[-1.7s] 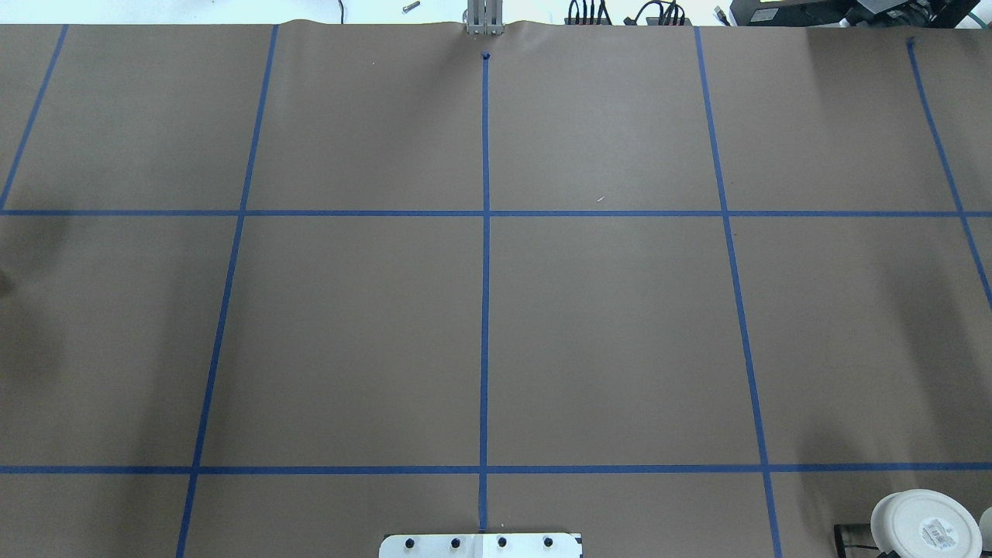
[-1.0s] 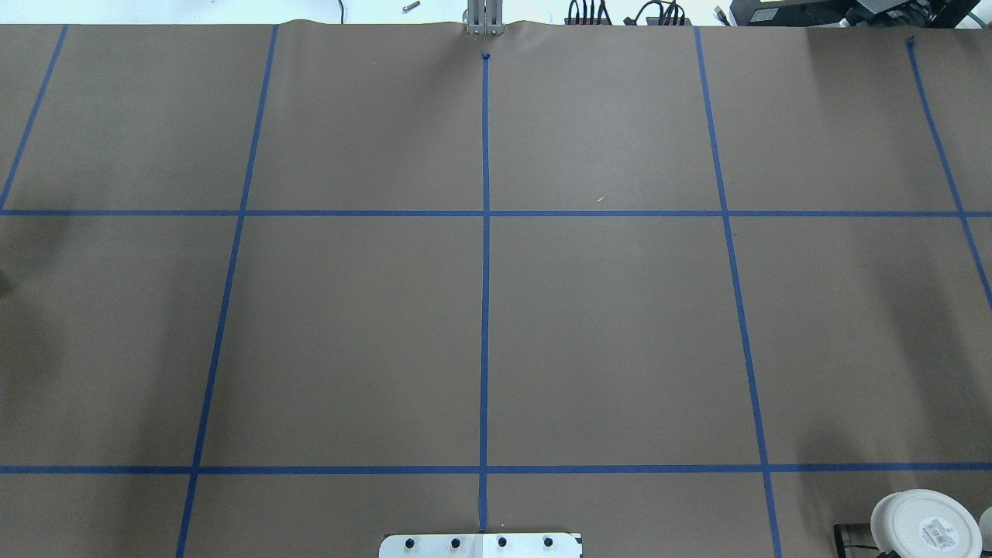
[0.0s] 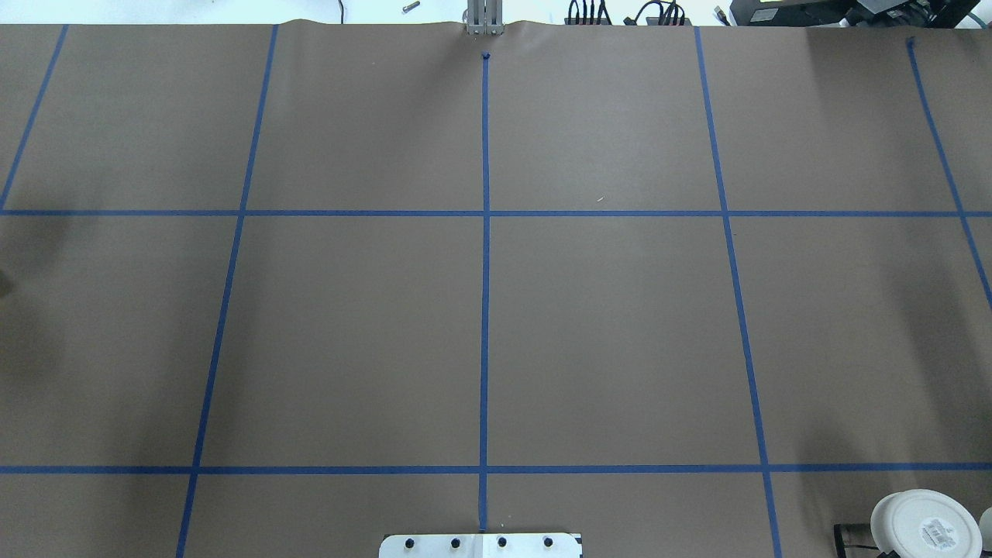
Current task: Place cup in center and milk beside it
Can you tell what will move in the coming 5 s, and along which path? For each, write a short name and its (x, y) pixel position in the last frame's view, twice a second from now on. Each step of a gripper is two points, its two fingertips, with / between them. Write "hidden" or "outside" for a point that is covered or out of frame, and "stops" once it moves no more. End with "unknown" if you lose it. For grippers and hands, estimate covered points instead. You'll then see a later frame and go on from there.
white mug: hidden hidden hidden hidden hidden hidden (894, 189) (696, 222) (558, 282) (498, 310) (488, 316)
right gripper: outside outside outside outside outside outside (886, 180)/(905, 180) (673, 209)/(691, 209) (527, 271)/(542, 271) (469, 301)/(483, 301) (458, 309)/(472, 309)

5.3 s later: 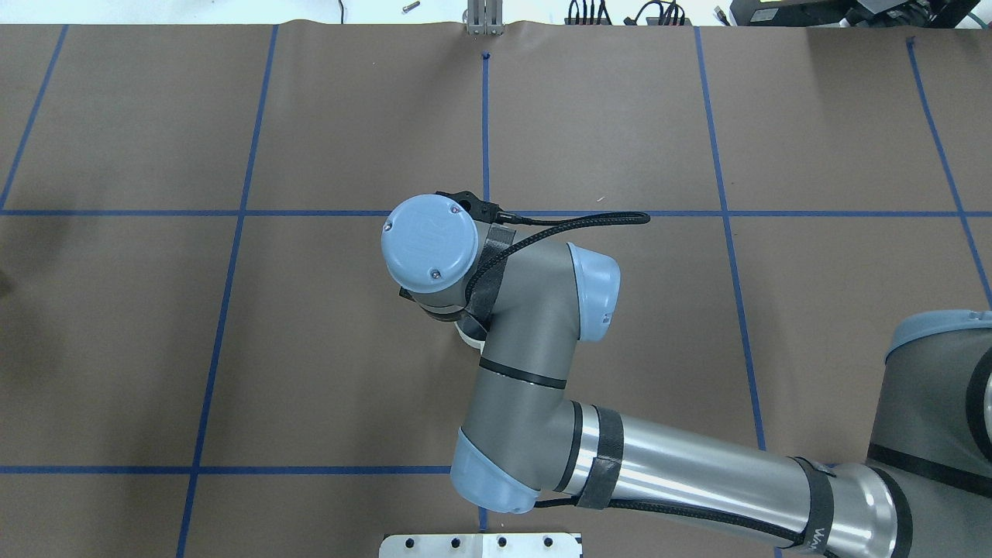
right gripper: (453, 312)/(467, 312) (439, 304)/(462, 304) (398, 254)/(434, 254) outside outside outside outside outside outside outside outside

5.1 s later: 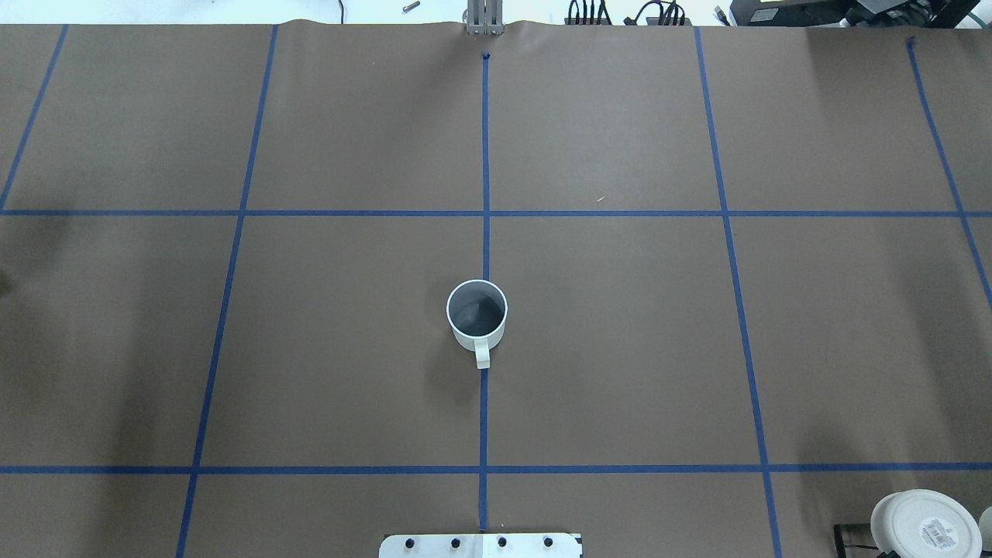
blue and white milk carton: hidden hidden hidden hidden (3, 237) (83, 181) (235, 191) (313, 230) (375, 271) (395, 291) (401, 301)
left gripper: outside outside outside outside outside (28, 151)/(57, 152) (183, 158)/(236, 160) (272, 196)/(323, 198) (342, 241)/(392, 241) (364, 265)/(419, 265) (340, 262)/(398, 262)

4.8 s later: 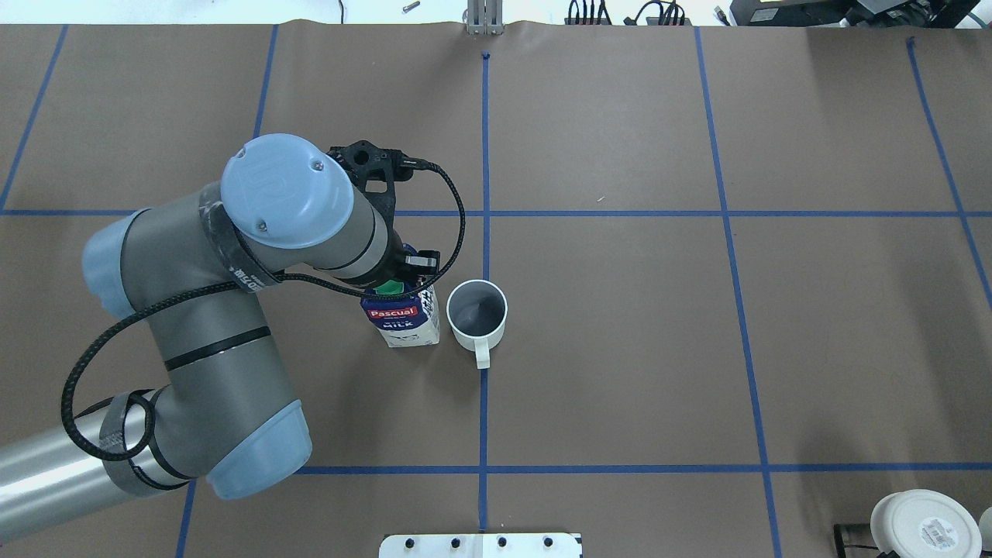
left gripper: (369, 277)/(428, 277) (286, 232)/(340, 234) (202, 187)/(253, 190) (119, 142)/(166, 146) outside outside outside outside outside outside outside

